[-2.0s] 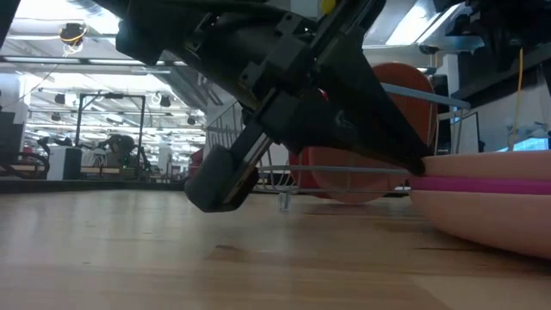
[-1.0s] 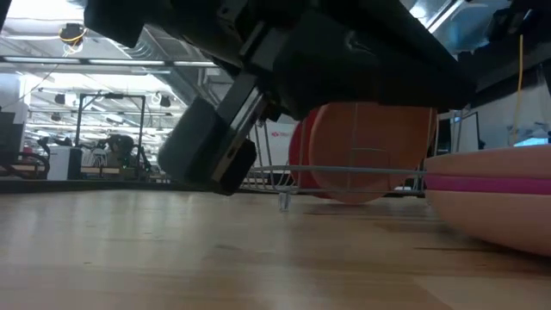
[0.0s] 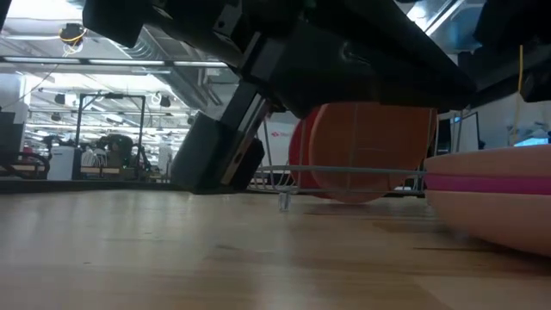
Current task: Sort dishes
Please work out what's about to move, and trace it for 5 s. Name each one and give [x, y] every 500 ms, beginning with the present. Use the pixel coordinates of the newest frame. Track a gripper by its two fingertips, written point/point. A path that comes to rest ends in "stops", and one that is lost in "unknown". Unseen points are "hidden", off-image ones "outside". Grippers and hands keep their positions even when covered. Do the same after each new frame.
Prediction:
peach plate: [504, 168] [504, 168] [504, 168] [492, 163] [487, 163] [486, 164] [486, 164] [486, 164] [486, 164] [482, 179] [482, 179]
magenta plate: [503, 190] [503, 190] [503, 190] [489, 192] [484, 193] stops
peach plate: [503, 219] [503, 219] [503, 219] [489, 229] [484, 231] stops
robot's left gripper: [464, 95]/[464, 95] [463, 97]/[463, 97] [457, 107]/[457, 107] [451, 116]/[456, 108] [477, 71]/[494, 32] [497, 44]/outside [261, 132]/[289, 107] [338, 161]/[365, 130] [369, 188]/[398, 156] [368, 205]/[395, 175] [370, 204]/[396, 176]

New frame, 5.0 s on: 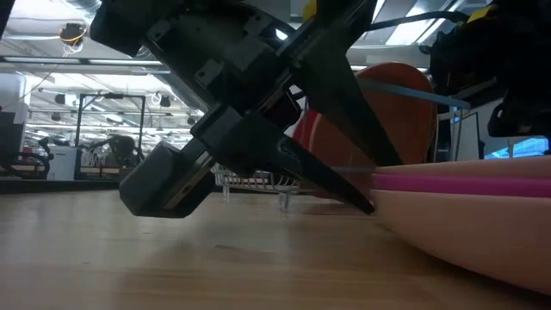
peach plate: [482, 179] [482, 175] [488, 147] [503, 114] [525, 101] [526, 48] [527, 15] hidden [368, 3] [331, 10] [288, 15]
magenta plate: [480, 195] [480, 195] [484, 179] [503, 163] [536, 179] stops
peach plate: [480, 233] [480, 233] [483, 219] [502, 204] [539, 213] stops
robot's left gripper: [370, 204]/[396, 176] [370, 203]/[394, 175] [371, 201]/[395, 174] [370, 200]/[395, 173] [391, 180]/[415, 150] [447, 106]/[466, 71] outside outside outside outside outside

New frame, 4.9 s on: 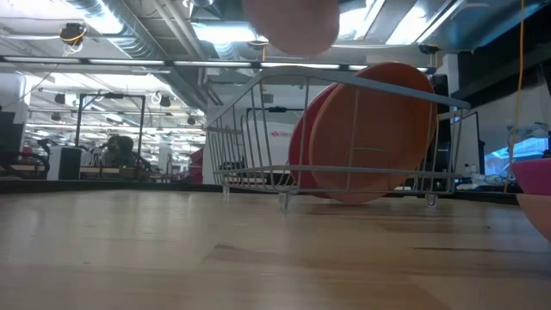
peach plate: [291, 12] [277, 25] [276, 31] [277, 33] [276, 32] [273, 30] [278, 47] [284, 69] [289, 87] [289, 97] [290, 107]
robot's left gripper: outside outside [234, 10]/[239, 3] [233, 19]/[239, 14] [235, 26]/[235, 26] [234, 27]/[234, 27] [228, 38]/[228, 38] [245, 60]/[245, 60] [252, 70]/[252, 70] [257, 75]/[257, 75] [260, 81]/[260, 81]
robot's right gripper: outside outside outside outside outside [292, 1]/outside outside [334, 27]/[345, 31] [341, 45]/[353, 51] [343, 48]/[352, 55] [356, 70]/[363, 76]

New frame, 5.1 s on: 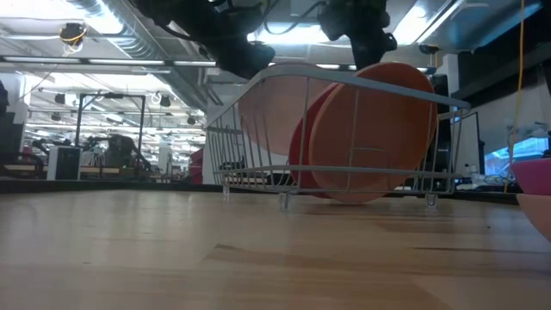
peach plate: [290, 109] [295, 105] [299, 100] [302, 97] [301, 97] [300, 97] stops
robot's left gripper: [261, 80]/[261, 80] [273, 61]/[273, 61] [273, 63]/[273, 63] [271, 66]/[271, 66] [271, 65]/[271, 65] [275, 60]/[275, 60] [276, 59]/[276, 59] [275, 59]/[275, 59] [271, 61]/[271, 61] [268, 65]/[268, 65] [268, 65]/[268, 65]
robot's right gripper: [359, 72]/[365, 78] [359, 73]/[366, 79] [359, 67]/[366, 75] [353, 41]/[361, 51] [349, 53]/[355, 61] [363, 85]/[367, 88] [361, 88]/[366, 90] [350, 89]/[354, 90] [352, 79]/[356, 82] [341, 30]/[346, 40] [349, 51]/[351, 62]

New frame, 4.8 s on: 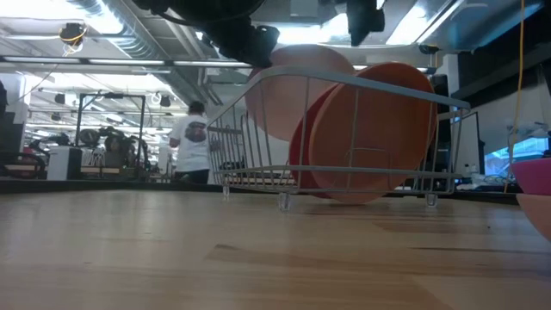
peach plate: [300, 94] [303, 91] [302, 92] [298, 96] [295, 99] [291, 106] [296, 103] [302, 113] [307, 124] [312, 132] [311, 133]
orange plate: [373, 133] [373, 133] [373, 133] [373, 133] [373, 133] [373, 133] [373, 133] [366, 134] [359, 135] [353, 136] [353, 136]
red plate: [343, 138] [343, 138] [343, 138] [343, 138] [343, 138] [343, 138] [343, 138] [339, 139] [335, 140] stops
robot's left gripper: [268, 65]/[268, 65] [269, 64]/[269, 64] [270, 61]/[270, 61] [272, 56]/[273, 56] [278, 55]/[278, 55] [279, 56]/[279, 56] [290, 49]/[290, 48] [295, 48]/[296, 48] [301, 48]/[302, 47] [305, 70]/[306, 70] [293, 22]/[294, 21]
robot's right gripper: [351, 34]/[354, 46] [335, 57]/[338, 66] [340, 70]/[343, 74] [336, 87]/[338, 89] [339, 88]/[341, 90] [331, 95]/[333, 96] [346, 100]/[346, 101] [358, 92]/[357, 98] [360, 74]/[360, 87] [364, 50]/[367, 64] [370, 32]/[373, 47]

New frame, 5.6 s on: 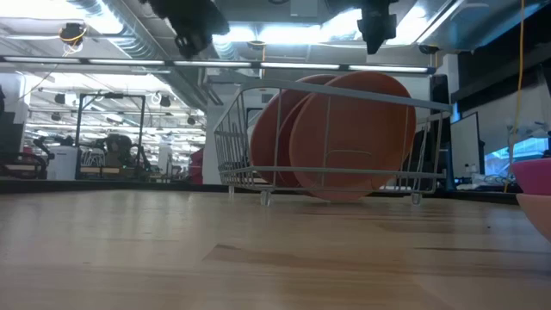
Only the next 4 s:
peach plate: [310, 133] [310, 133] [310, 133] [310, 134] [310, 134] [311, 134] [318, 139] [333, 145] [335, 145]
white wire dish rack: [330, 142] [330, 142] [330, 142] [330, 142] [330, 142] [330, 142] [330, 142] [339, 143] [341, 143]
orange plate: [353, 136] [353, 136] [353, 136] [353, 136] [353, 136] [353, 136] [353, 136] [372, 137] [376, 137]
red plate: [331, 140] [331, 140] [331, 140] [331, 140] [331, 140] [331, 140] [331, 140] [345, 141] [348, 141]
robot's left gripper: [227, 35]/[226, 33] [260, 75]/[260, 74] [264, 93]/[264, 92] [282, 87]/[282, 86] [279, 76]/[279, 75] [223, 57]/[223, 56] [211, 54]/[211, 52] stops
robot's right gripper: [368, 41]/[370, 54] [368, 42]/[370, 54] [367, 42]/[370, 55] [366, 43]/[369, 55] [314, 24]/[319, 40] [287, 51]/[293, 67] [283, 76]/[290, 89] [306, 89]/[312, 98] [281, 35]/[288, 49]

